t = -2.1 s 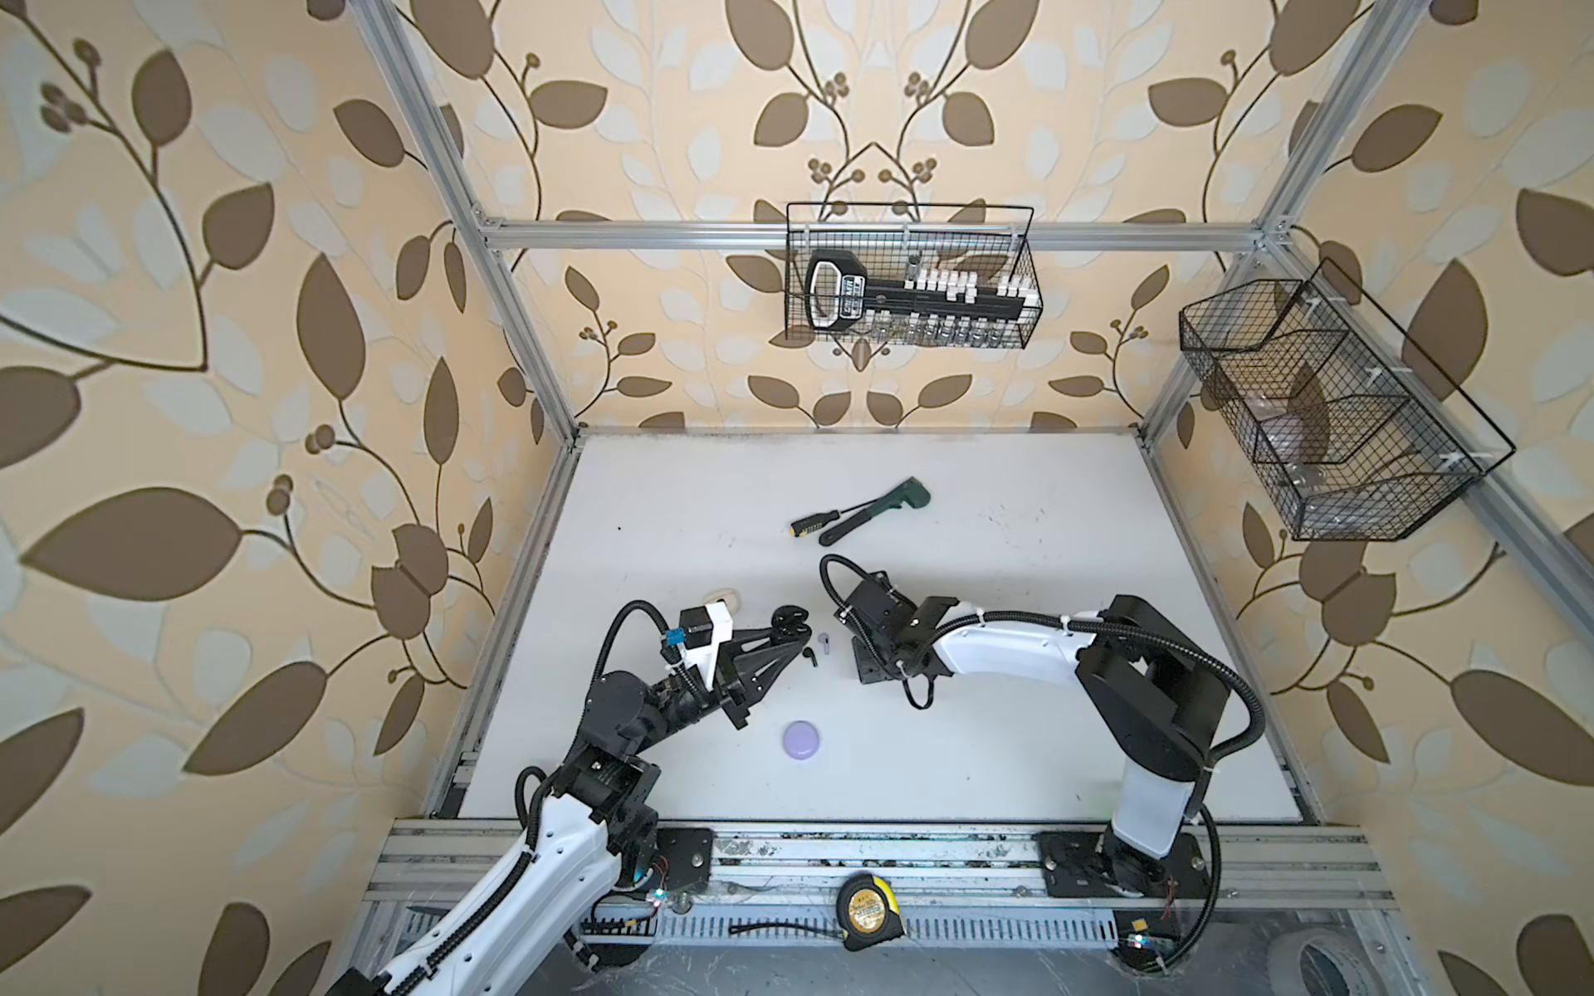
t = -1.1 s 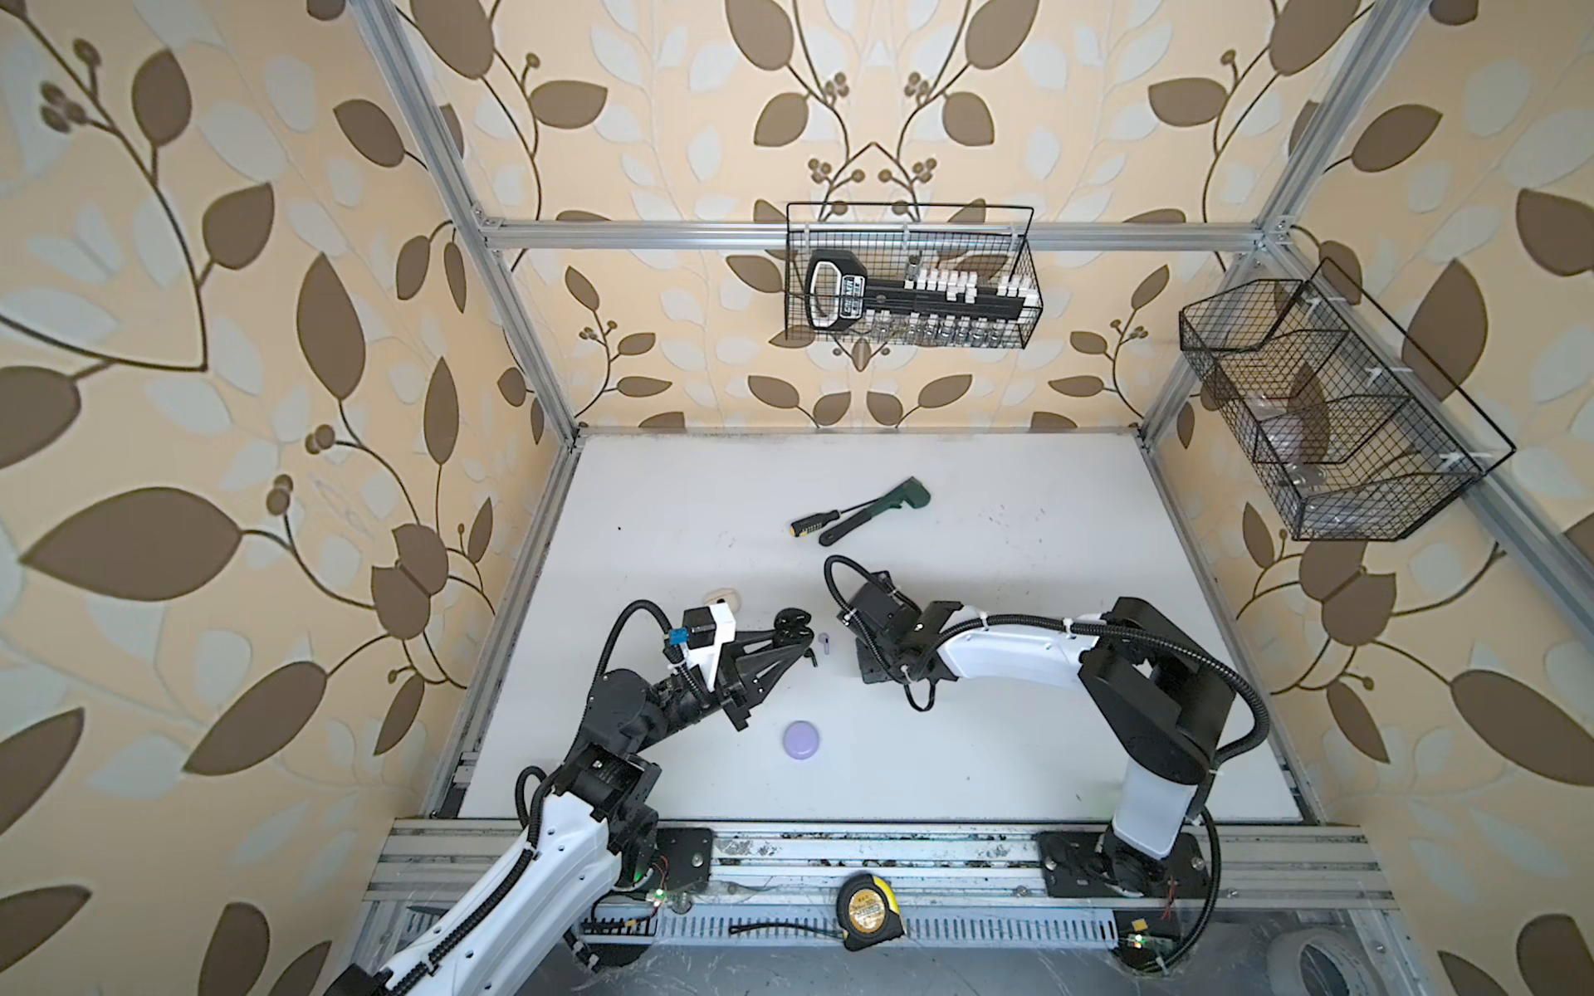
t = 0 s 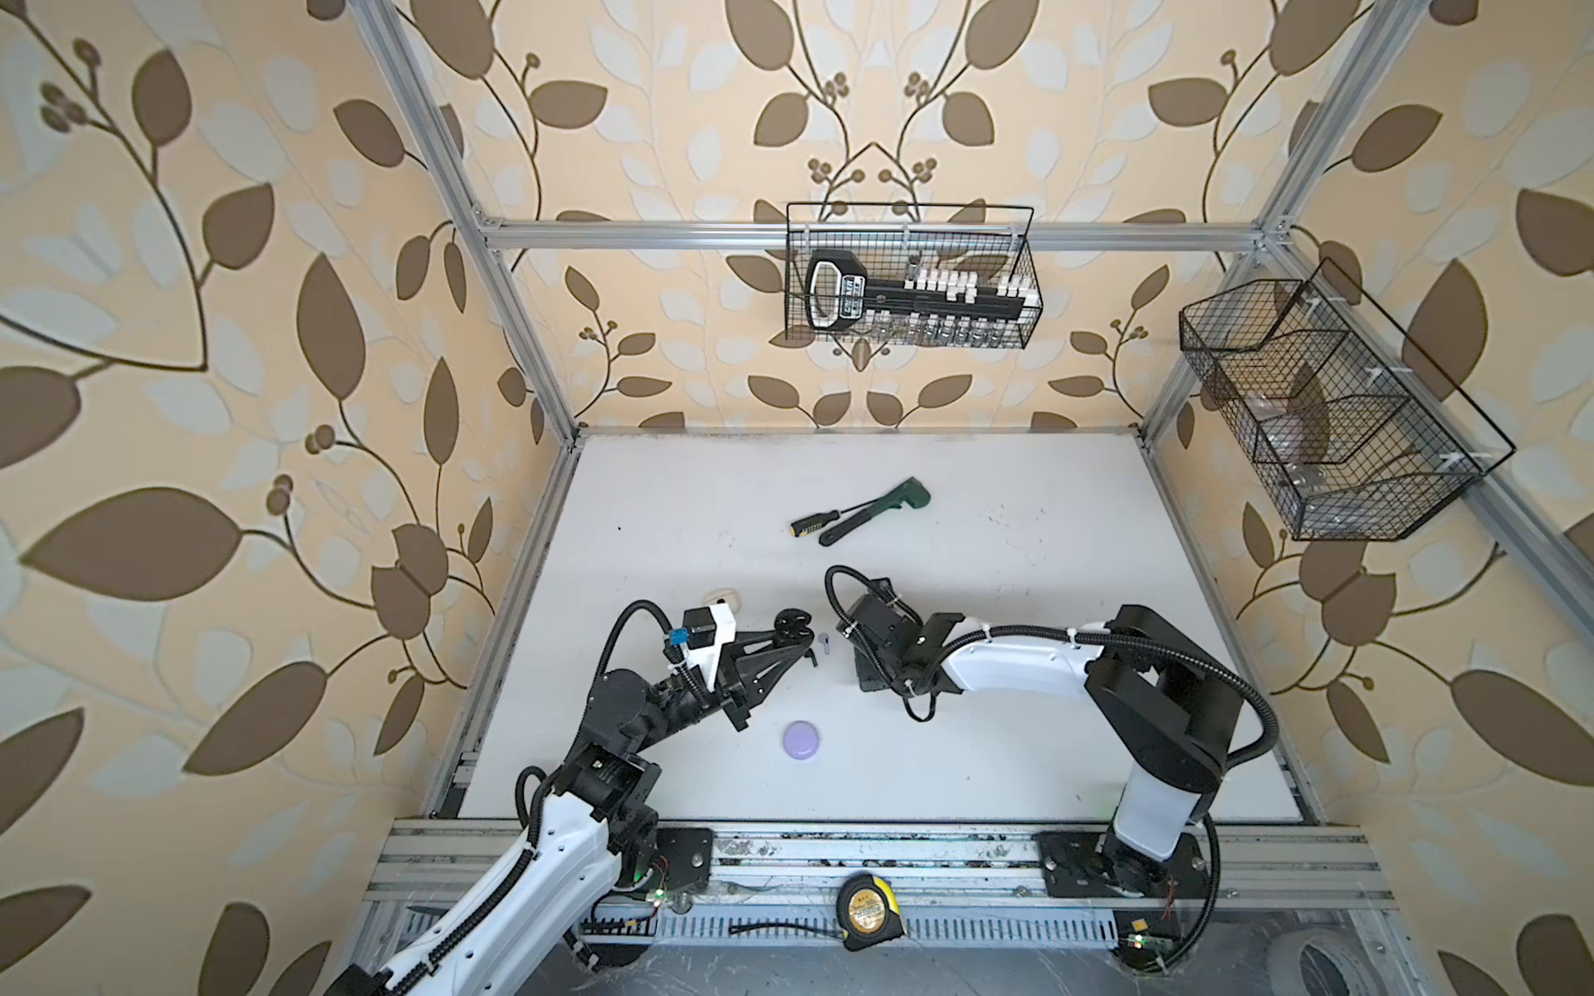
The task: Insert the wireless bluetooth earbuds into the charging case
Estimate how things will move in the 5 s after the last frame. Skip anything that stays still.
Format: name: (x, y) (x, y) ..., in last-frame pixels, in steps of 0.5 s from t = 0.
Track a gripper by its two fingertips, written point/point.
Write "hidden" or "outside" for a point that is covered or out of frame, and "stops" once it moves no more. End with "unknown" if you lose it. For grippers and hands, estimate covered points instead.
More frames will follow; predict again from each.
black charging case: (792, 622) (794, 625) (830, 636) (853, 622) (859, 622) (861, 622) (862, 623) (859, 624) stops
robot's left gripper: (794, 634)/(801, 647) (796, 636)/(802, 649) (826, 646)/(833, 657) (854, 631)/(861, 643) (860, 629)/(867, 642) (862, 632)/(869, 645) (864, 634)/(870, 647) (860, 633)/(867, 646) stops
robot's right gripper: (872, 663)/(886, 661) (876, 663)/(884, 662) (894, 638)/(901, 638) (901, 623)/(908, 623) (878, 624)/(884, 624) (876, 615)/(883, 615) (875, 608)/(881, 608) (865, 609)/(871, 609) (863, 615)/(869, 615) (858, 622)/(864, 622) (856, 631)/(887, 630)

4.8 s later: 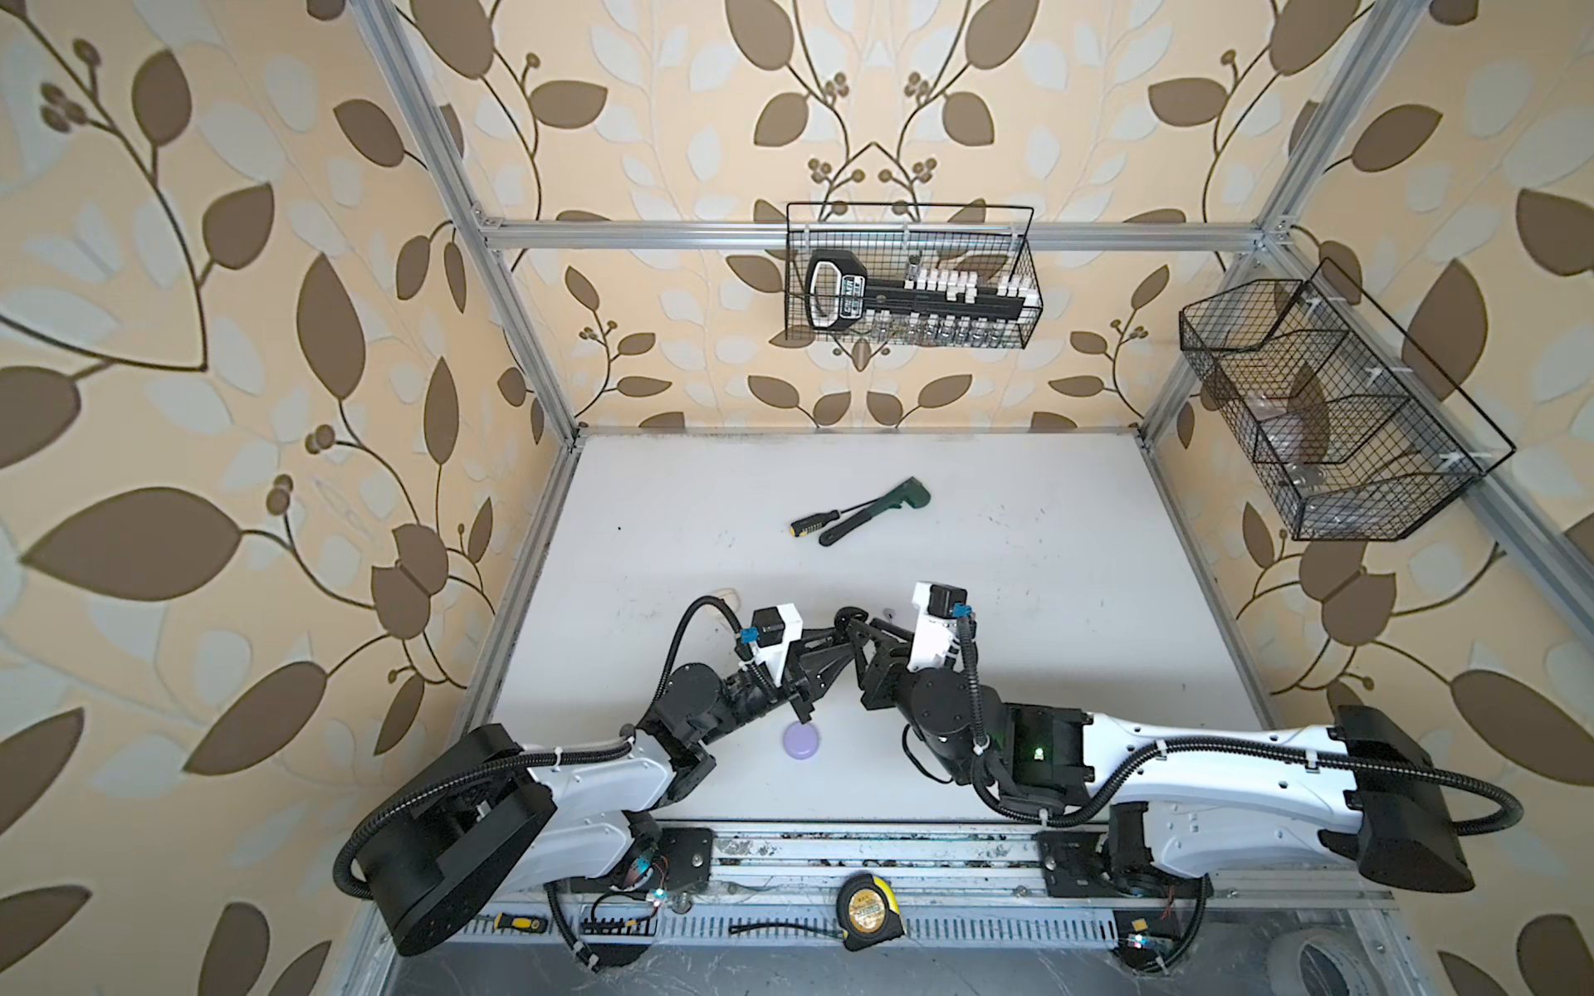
black charging case: (852, 622) (844, 620) (819, 558) (788, 562) (757, 567) (731, 570) (726, 570) (720, 570) (720, 570) (725, 572) (759, 584)
robot's left gripper: (852, 631)/(859, 643) (845, 631)/(852, 643) (819, 566)/(829, 577) (762, 547)/(773, 555) (763, 585)/(772, 593) (732, 578)/(742, 582) (725, 574)/(735, 578) (725, 577)/(735, 581) (724, 578)/(735, 582) (725, 580)/(735, 584) (760, 595)/(769, 601)
robot's right gripper: (851, 625)/(871, 624) (886, 624)/(918, 622) (931, 614)/(969, 613) (880, 632)/(914, 626) (840, 662)/(870, 650) (801, 661)/(823, 652) (796, 647)/(817, 639) (799, 656)/(817, 648) (800, 655)/(814, 649) (802, 653)/(811, 650) (828, 635)/(838, 632)

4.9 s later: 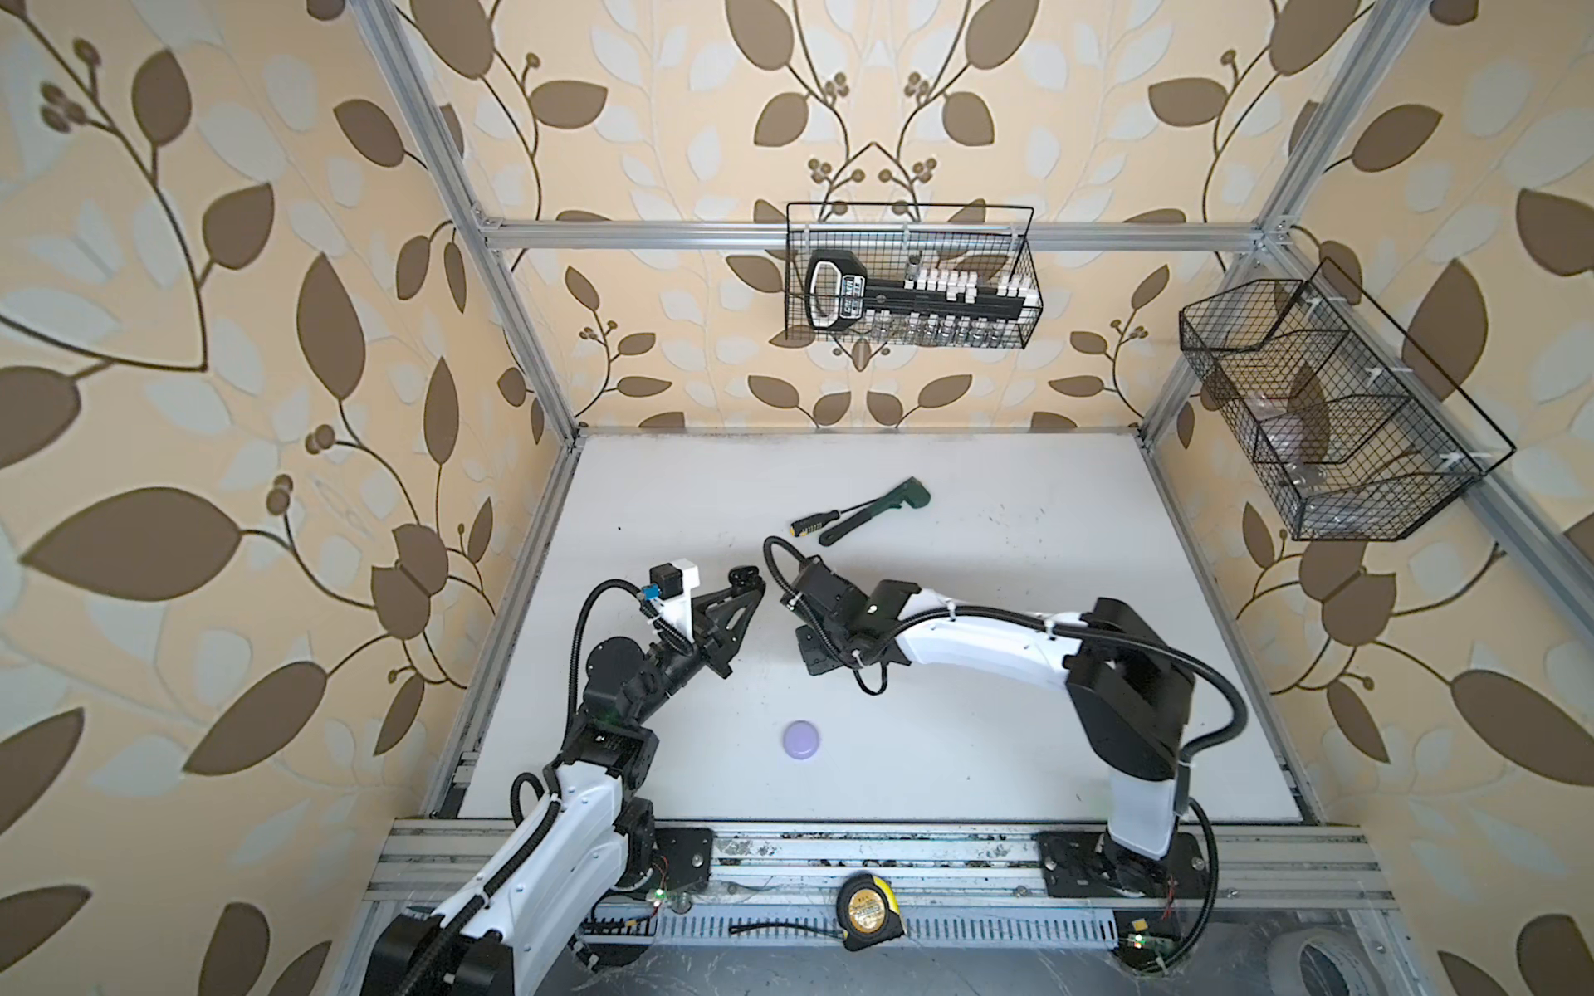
black charging case: (745, 580) (814, 600) (836, 605) (859, 610) stops
robot's left gripper: (749, 589)/(758, 594) (815, 609)/(824, 617) (853, 615)/(860, 625) (868, 617)/(875, 628) stops
robot's right gripper: (817, 645)/(826, 642) (897, 623)/(906, 621) (908, 602)/(919, 601) (874, 608)/(885, 607) (865, 603)/(875, 602) (867, 601)/(876, 601) (872, 598)/(879, 598) (866, 594)/(873, 594) (864, 593)/(870, 593) (855, 603)/(874, 602) (860, 606)/(898, 602)

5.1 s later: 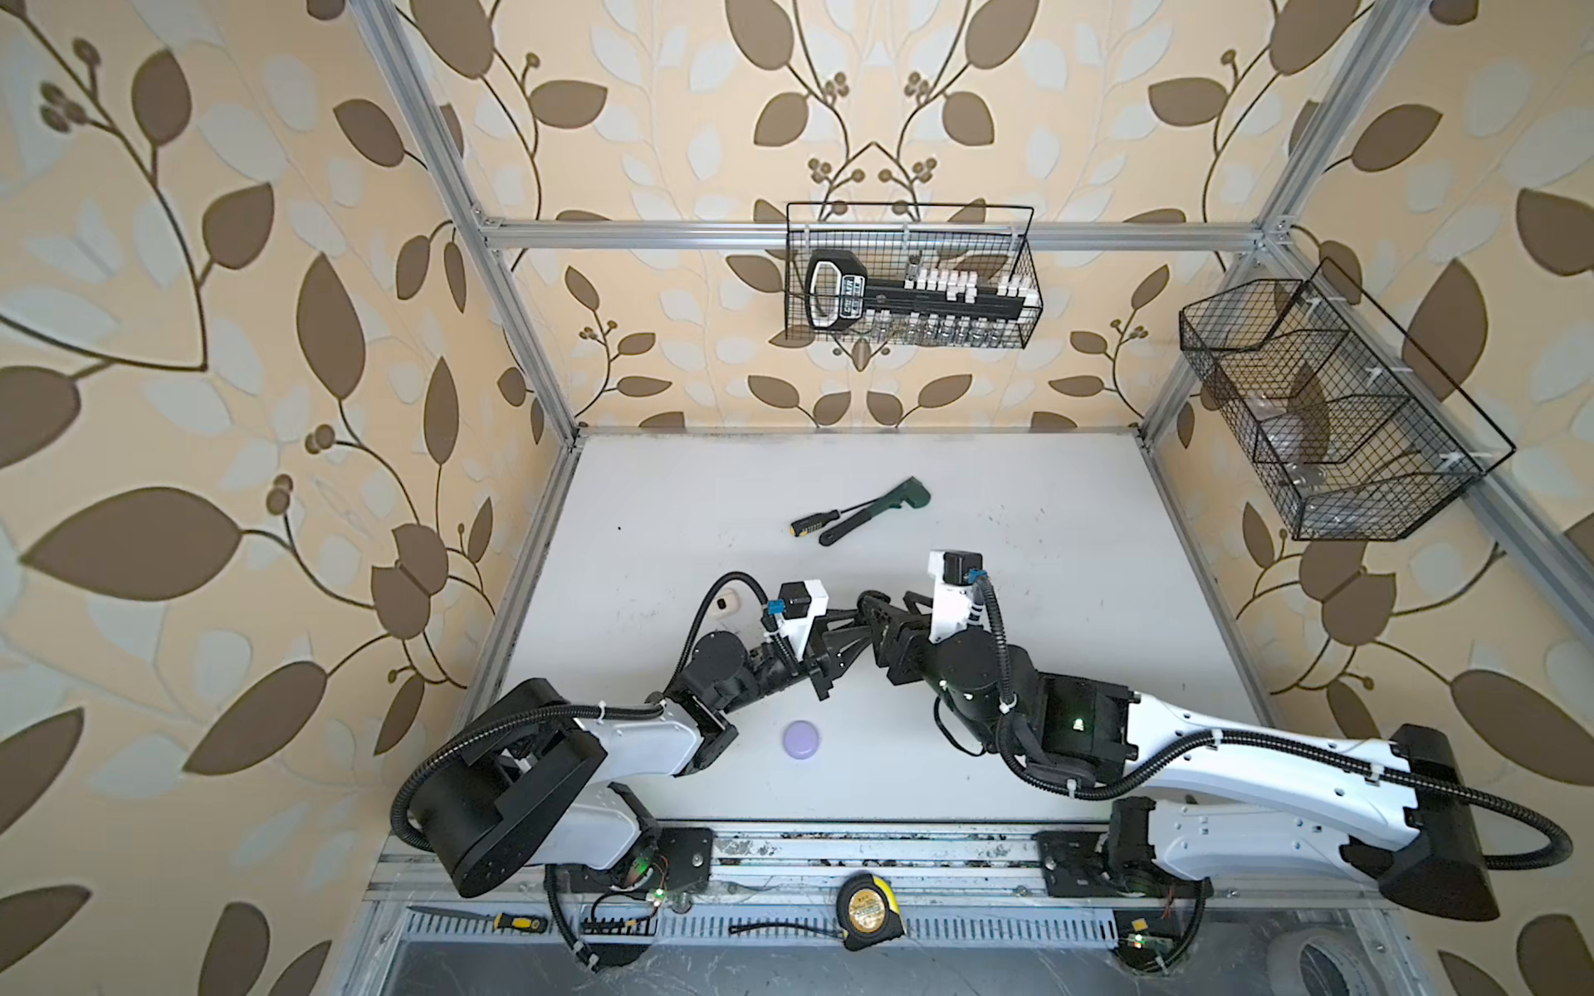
black charging case: (872, 608) (879, 630) (887, 657) (887, 682) (862, 650) (804, 610) (787, 638) stops
robot's left gripper: (874, 615)/(881, 628) (879, 640)/(883, 654) (886, 664)/(888, 680) (888, 677)/(888, 695) (862, 647)/(868, 662) (803, 613)/(813, 619) (781, 651)/(792, 651) (783, 664)/(794, 663) (795, 642)/(807, 640) (780, 637)/(809, 633) (713, 586)/(766, 572)
robot's right gripper: (866, 602)/(904, 598) (931, 572)/(970, 573) (884, 621)/(916, 615) (874, 634)/(906, 619) (933, 601)/(980, 595) (938, 629)/(989, 618) (928, 642)/(981, 628) (936, 647)/(982, 634) (903, 670)/(940, 652) (884, 690)/(927, 653) (839, 737)/(876, 678)

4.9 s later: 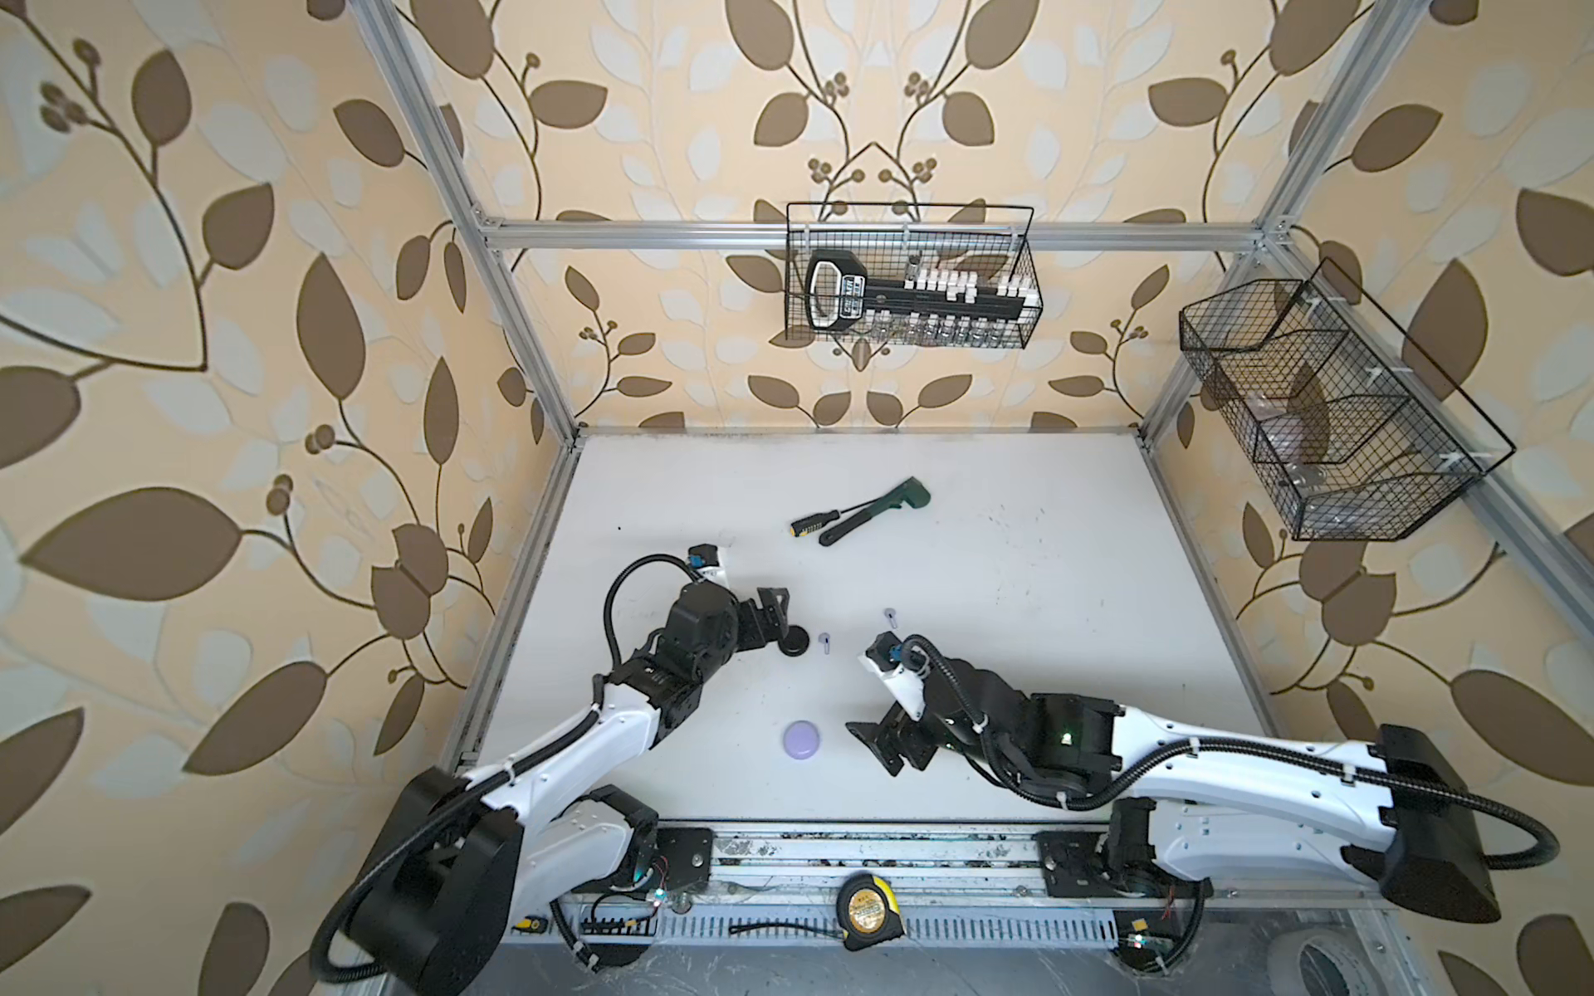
purple charging case: (800, 740) (800, 740) (800, 739) (804, 736) (807, 735) hidden hidden hidden (894, 672) (887, 683) (879, 695)
robot's left gripper: (731, 604)/(784, 593) (649, 584)/(704, 564) (649, 588)/(704, 568) (647, 589)/(703, 569) (646, 588)/(702, 569) (655, 589)/(708, 574) (711, 580)/(751, 586) (812, 619)/(837, 651) (840, 652)/(856, 692) (853, 674)/(865, 717) (847, 665)/(862, 705)
robot's right gripper: (850, 727)/(890, 670) (815, 752)/(845, 691) (800, 761)/(826, 707) (801, 744)/(826, 699) (800, 730)/(821, 697) (803, 724)/(820, 697) (843, 687)/(864, 662) (882, 662)/(908, 639) (876, 680)/(902, 654) (870, 692)/(896, 664) (862, 708)/(886, 680)

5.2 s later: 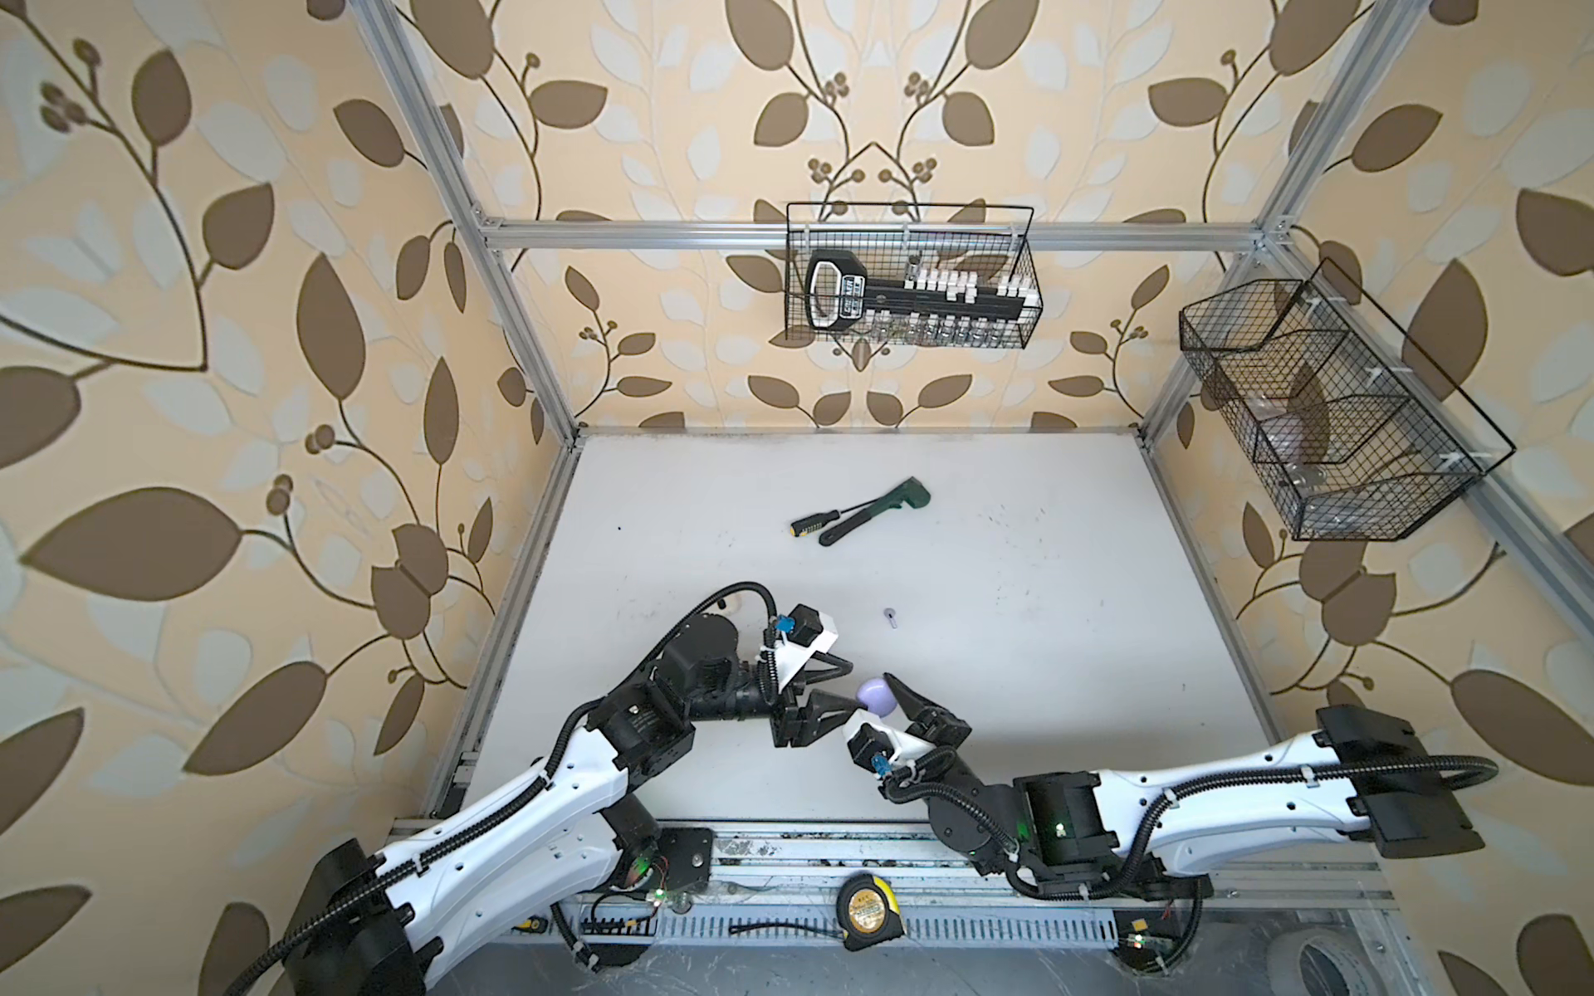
purple charging case: (877, 697) (876, 697) (872, 697) (867, 694) (850, 682) (852, 695) (853, 696) (851, 696) (849, 693) (813, 642) (798, 618)
robot's left gripper: (853, 671)/(865, 710) (863, 680)/(871, 710) (870, 690)/(876, 716) (873, 698)/(876, 712) (847, 681)/(852, 696) (852, 694)/(856, 709) (852, 695)/(856, 711) (850, 700)/(852, 717) (846, 696)/(849, 712) (821, 659)/(827, 672) (793, 618)/(799, 627)
robot's right gripper: (860, 709)/(883, 680) (861, 707)/(883, 679) (860, 709)/(880, 682) (858, 719)/(885, 683) (871, 747)/(912, 693) (866, 707)/(906, 662) (862, 698)/(900, 657) (867, 679)/(907, 644) (887, 631)/(931, 607) (923, 581)/(966, 575) (896, 608)/(933, 601)

